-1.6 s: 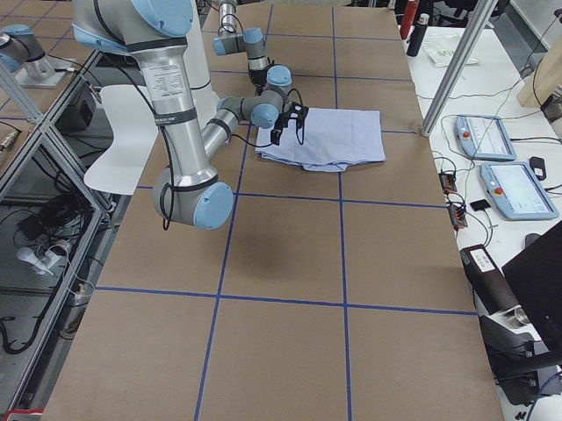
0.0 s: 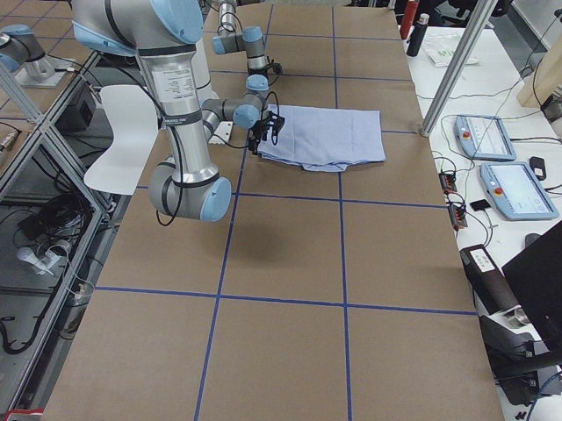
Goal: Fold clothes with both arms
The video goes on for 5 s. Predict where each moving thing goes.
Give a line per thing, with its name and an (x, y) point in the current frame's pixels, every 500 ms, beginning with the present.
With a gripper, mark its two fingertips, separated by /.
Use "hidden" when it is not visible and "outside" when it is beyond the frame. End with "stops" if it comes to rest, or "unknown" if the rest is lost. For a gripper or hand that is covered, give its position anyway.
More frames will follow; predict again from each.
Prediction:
light blue shirt: (322, 138) (322, 138) (322, 138) (322, 138) (322, 138) (323, 138) (323, 138) (317, 137) (305, 137) (302, 136) (296, 134)
robot's left gripper: (266, 110)/(266, 110) (266, 110)/(266, 110) (266, 110)/(266, 110) (266, 110)/(266, 110) (266, 110)/(266, 110) (266, 110)/(266, 110) (267, 109)/(267, 109) (263, 105)/(263, 105) (249, 106)/(249, 106) (245, 102)/(245, 102) (251, 93)/(251, 93)
robot's right gripper: (264, 141)/(256, 154) (265, 142)/(256, 154) (264, 143)/(256, 156) (264, 144)/(255, 157) (262, 148)/(257, 156) (263, 150)/(262, 151) (265, 146)/(265, 146) (263, 144)/(263, 144) (243, 142)/(242, 142) (241, 140)/(241, 140) (256, 127)/(256, 128)

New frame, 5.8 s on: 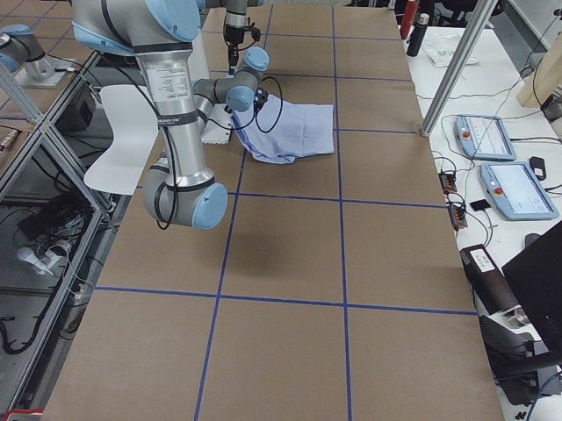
light blue shirt: (283, 128) (280, 128) (281, 128) (288, 129) (296, 130) (303, 131) (308, 132) stops
robot's left gripper: (232, 75)/(232, 75) (232, 72)/(232, 72) (257, 70)/(257, 71) (281, 82)/(281, 82) (299, 83)/(299, 83) (310, 95)/(311, 95) (318, 100)/(318, 100) (322, 103)/(322, 103) (323, 103)/(323, 103) (325, 99)/(328, 102) (329, 84)/(335, 90)
robot's right gripper: (227, 111)/(227, 111) (228, 112)/(227, 112) (253, 114)/(252, 114) (284, 113)/(283, 114) (304, 115)/(303, 116) (316, 119)/(316, 119) (324, 128)/(324, 129) (327, 133)/(327, 134) (328, 134)/(328, 134) (333, 127)/(327, 135) (329, 111)/(321, 127)

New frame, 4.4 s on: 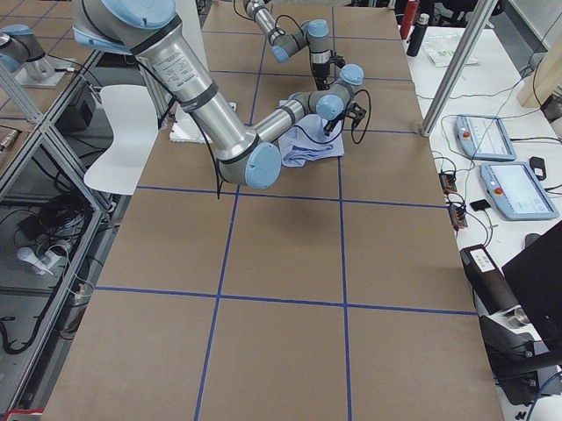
robot's left gripper: (325, 102)/(326, 102) (329, 87)/(335, 93) (328, 76)/(334, 83) (328, 73)/(334, 80) (328, 72)/(334, 79) (328, 71)/(335, 78) (330, 69)/(336, 76) (335, 46)/(336, 54) (349, 16)/(348, 25) outside/(356, 1) outside
robot's right gripper: (331, 129)/(327, 135) (333, 113)/(325, 128) (307, 118)/(300, 134) (309, 124)/(305, 139) (322, 124)/(320, 139) (341, 124)/(340, 138) (348, 124)/(348, 138) (354, 127)/(356, 142) (366, 146)/(370, 164) (366, 181)/(373, 202) (358, 209)/(363, 233)

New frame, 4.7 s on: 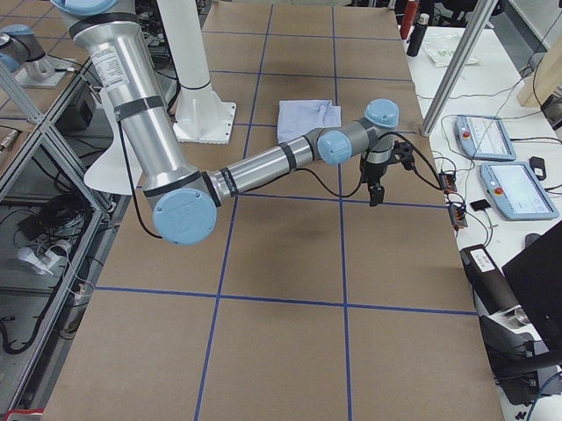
robot's right gripper: (363, 191)/(370, 213) (353, 215)/(358, 240) (334, 237)/(336, 262) (321, 243)/(320, 270) (305, 251)/(299, 280) (300, 259)/(294, 289) (297, 268)/(291, 298) (295, 277)/(289, 307) (298, 273)/(292, 304) (304, 255)/(299, 285) (302, 258)/(296, 289)

